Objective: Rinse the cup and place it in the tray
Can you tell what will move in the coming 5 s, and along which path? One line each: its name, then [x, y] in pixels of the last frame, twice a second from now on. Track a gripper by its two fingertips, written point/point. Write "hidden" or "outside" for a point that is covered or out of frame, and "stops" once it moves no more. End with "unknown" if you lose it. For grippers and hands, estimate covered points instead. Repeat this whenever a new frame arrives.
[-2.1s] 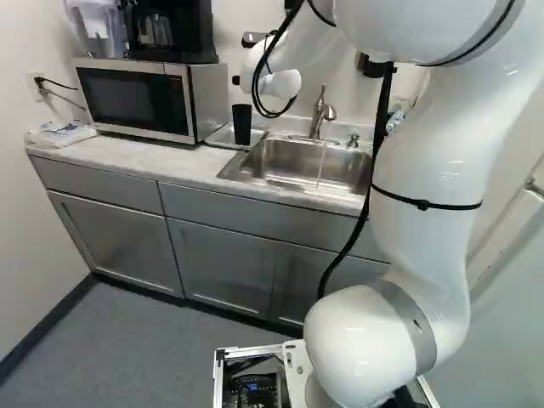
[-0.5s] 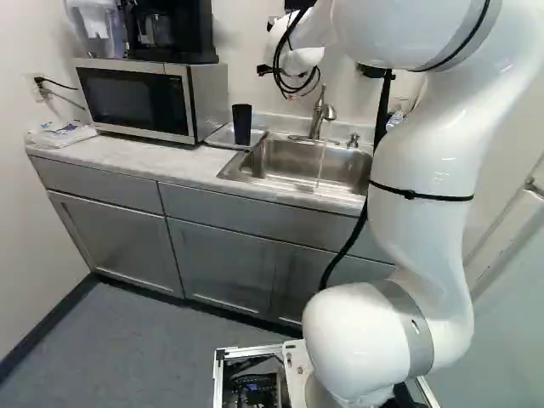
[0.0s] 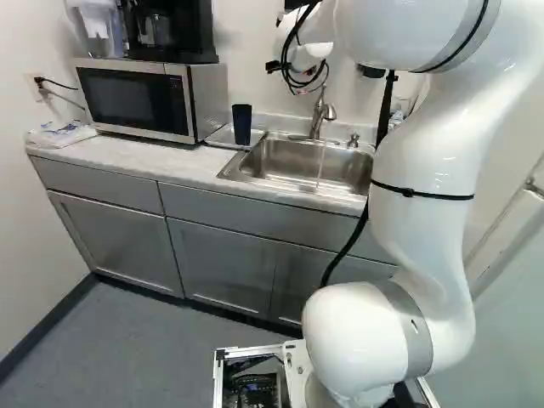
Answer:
black gripper with orange tips: [270, 75]/[303, 83] [279, 78]/[312, 86] [285, 80]/[317, 87] [287, 81]/[319, 88] [289, 83]/[322, 90] [291, 84]/[324, 91] [291, 86]/[325, 92] [292, 87]/[327, 93] [298, 89]/[333, 97] [303, 97]/[339, 106] [305, 111]/[345, 119]

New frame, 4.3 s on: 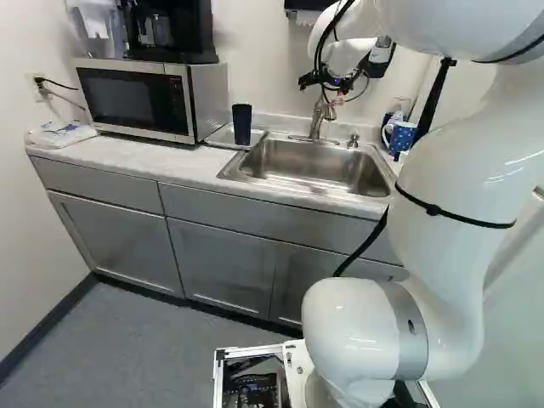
black gripper with orange tips: [302, 91]/[337, 100] [304, 105]/[342, 114] [307, 119]/[348, 127] [308, 130]/[352, 137] [308, 128]/[351, 134] [305, 113]/[347, 118] [300, 96]/[340, 100] [294, 86]/[331, 89] [292, 83]/[328, 87] [290, 80]/[325, 84] [288, 80]/[323, 84]

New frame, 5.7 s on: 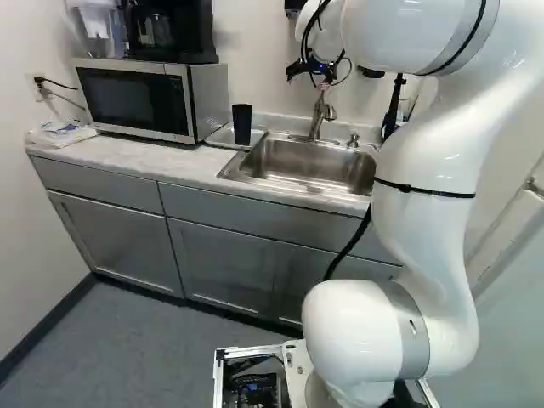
black gripper with orange tips: [289, 82]/[323, 87] [289, 84]/[323, 88] [290, 86]/[324, 89] [292, 87]/[327, 89] [300, 87]/[336, 90] [310, 90]/[347, 93] [317, 98]/[355, 103] [318, 109]/[360, 114] [318, 117]/[363, 122] stops

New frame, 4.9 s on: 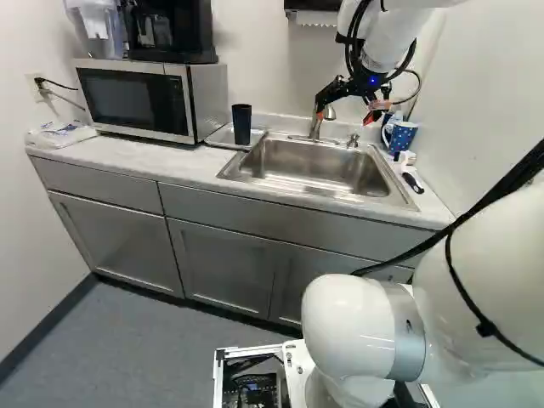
metal faucet handle: [321, 98] [321, 98] [320, 98] [319, 96] [311, 93] [291, 90] [274, 88] [269, 88] stops

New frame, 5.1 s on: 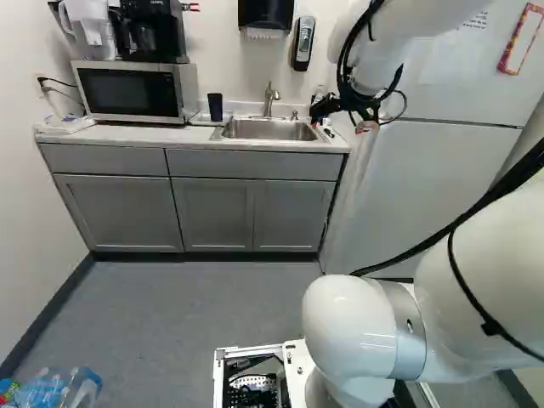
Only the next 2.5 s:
black gripper with orange tips: [313, 127]/[358, 133] [307, 139]/[350, 146] [300, 152]/[341, 162] [295, 164]/[336, 175] [291, 177]/[331, 187] [287, 189]/[326, 198]

